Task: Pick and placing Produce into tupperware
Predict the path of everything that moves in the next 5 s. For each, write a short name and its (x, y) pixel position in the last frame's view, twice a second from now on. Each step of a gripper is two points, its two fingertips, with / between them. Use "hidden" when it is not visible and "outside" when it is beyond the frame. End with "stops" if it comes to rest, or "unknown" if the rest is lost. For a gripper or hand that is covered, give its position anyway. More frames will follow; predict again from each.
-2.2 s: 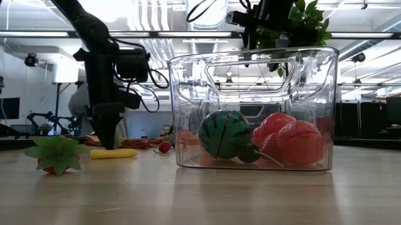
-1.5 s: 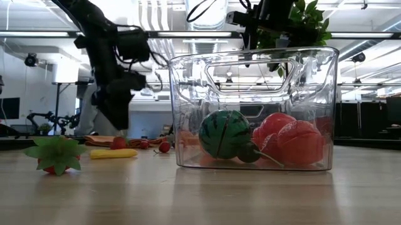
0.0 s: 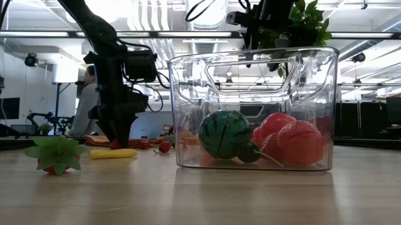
small toy strawberry: (118, 144) (118, 144) (159, 71) (195, 76) (229, 97) (248, 139) stops
robot's left gripper: (117, 147)/(124, 148) (118, 146)/(122, 147) (161, 77)/(161, 72) (201, 76)/(200, 71) (225, 96)/(229, 84) (186, 77)/(189, 67) (138, 62)/(142, 55) (125, 65)/(126, 59) (125, 65)/(126, 60) (125, 67)/(126, 62) (124, 68)/(126, 63)
robot's right gripper: (249, 66)/(270, 70) (249, 67)/(270, 70) (248, 65)/(269, 68) (252, 36)/(271, 42) (266, 38)/(286, 43) (263, 58)/(285, 60) (257, 98)/(279, 96) (252, 119)/(272, 117) (254, 126)/(272, 125) (258, 127)/(275, 127) (263, 134)/(280, 134)

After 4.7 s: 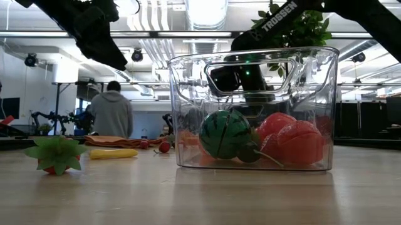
green toy lime: hidden hidden hidden hidden (231, 49) (239, 45) (254, 38) (255, 78) (252, 129) (252, 139) (253, 139)
striped toy watermelon: (225, 134) (225, 134) (225, 134) (225, 134) (225, 134) (225, 134) (225, 134) (218, 134) (209, 134) stops
robot's left gripper: (124, 68)/(126, 63) (124, 68)/(126, 64) (125, 68)/(126, 64) (125, 68)/(126, 64) (124, 68)/(126, 64) (124, 68)/(125, 62) (120, 70)/(122, 54) (119, 72)/(121, 55) (128, 79)/(127, 63) (152, 80)/(139, 79) (185, 108)/(177, 109)
robot's right gripper: (258, 131)/(275, 131) (264, 137)/(281, 137) (263, 138)/(277, 138) (251, 132)/(266, 134) (223, 82)/(239, 86) (233, 12)/(256, 25) (240, 37)/(267, 51) (233, 41)/(267, 58) (224, 24)/(257, 43) (226, 1)/(256, 19) outside/(254, 3)

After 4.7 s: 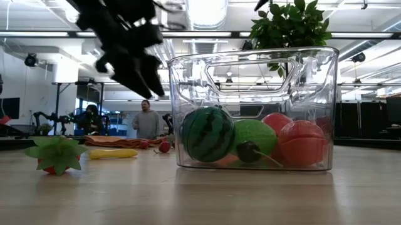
clear plastic bin: (254, 109) (254, 109) (254, 109) (254, 109) (256, 108) (260, 108) (264, 107) stops
robot's left gripper: (162, 96)/(151, 99) (197, 112)/(187, 116) (213, 123)/(205, 127) (219, 125)/(211, 128) (224, 134)/(217, 139) (228, 134)/(221, 139) (231, 134)/(225, 139) (228, 137)/(221, 143) (226, 138)/(220, 145) (225, 139)/(221, 144) (226, 116)/(224, 120)
robot's right gripper: outside/(255, 10) outside/(254, 5) outside/(255, 6) outside/(262, 9) outside/(265, 11) stops

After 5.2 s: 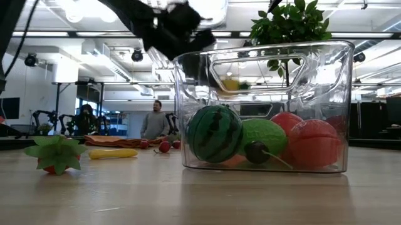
green toy lime: (260, 139) (260, 139) (260, 139) (260, 139) (260, 139) (260, 139) (260, 139) (261, 139) (262, 139) (254, 140) (252, 140)
yellow toy fruit: (230, 86) (238, 103) (241, 116) hidden hidden hidden hidden hidden hidden hidden hidden
robot's left gripper: (225, 88)/(224, 90) (231, 81)/(225, 75) (224, 87)/(222, 83) (210, 94)/(209, 89) (220, 129)/(220, 128) (204, 107)/(203, 102) (154, 69)/(153, 62) (129, 76)/(128, 67) (129, 87)/(130, 81) (134, 88)/(134, 82) (134, 88)/(135, 82)
robot's right gripper: outside/(268, 12) outside/(268, 11) outside/(268, 12) outside/(269, 12) outside/(270, 12) (242, 10)/(275, 22) (218, 62)/(246, 70) (213, 107)/(231, 111) (219, 131)/(227, 129) (218, 100)/(236, 105) (223, 132)/(239, 133)

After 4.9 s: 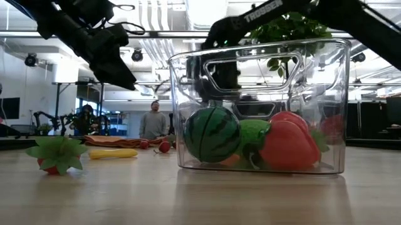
robot's left gripper: (134, 88)/(135, 82) (134, 88)/(135, 82) (135, 88)/(136, 82) (135, 88)/(136, 81) (135, 88)/(136, 81) (135, 88)/(136, 82) (135, 87)/(136, 81) (136, 87)/(137, 81) (139, 95)/(139, 89) (176, 96)/(175, 96) (201, 126)/(205, 126)
robot's right gripper: (219, 123)/(238, 127) (221, 134)/(233, 134) (217, 136)/(230, 137) (216, 144)/(230, 143) (219, 144)/(227, 144) (220, 142)/(224, 142) (201, 68)/(206, 71) (220, 48)/(229, 54) (209, 39)/(234, 49) (218, 13)/(241, 25) (220, 9)/(242, 21)

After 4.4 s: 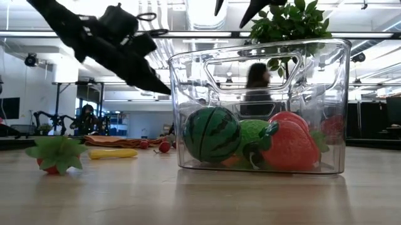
robot's left gripper: (171, 93)/(169, 92) (199, 124)/(203, 124) (202, 136)/(208, 137) (204, 141)/(210, 142) (205, 148)/(210, 150) (206, 147)/(209, 148) (213, 84)/(215, 82) (227, 60)/(225, 54) (228, 81)/(228, 70) (175, 79)/(165, 74) (120, 79)/(90, 71)
robot's right gripper: (217, 15)/(240, 26) (220, 9)/(242, 21) (225, 13)/(246, 23) (225, 13)/(245, 22) (228, 15)/(248, 23) (230, 16)/(250, 24) (230, 16)/(249, 23) (229, 4)/(249, 13) outside/(251, 1) outside/(260, 6) outside/(260, 7)

